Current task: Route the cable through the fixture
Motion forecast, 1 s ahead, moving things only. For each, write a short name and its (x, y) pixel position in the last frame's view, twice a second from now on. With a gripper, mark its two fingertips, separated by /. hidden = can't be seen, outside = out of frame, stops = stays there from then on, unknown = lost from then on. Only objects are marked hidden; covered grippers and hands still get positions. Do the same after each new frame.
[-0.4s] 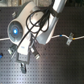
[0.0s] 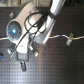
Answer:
robot's right gripper: (28, 37)/(28, 36) (25, 38)/(25, 37) (23, 38)/(22, 37)

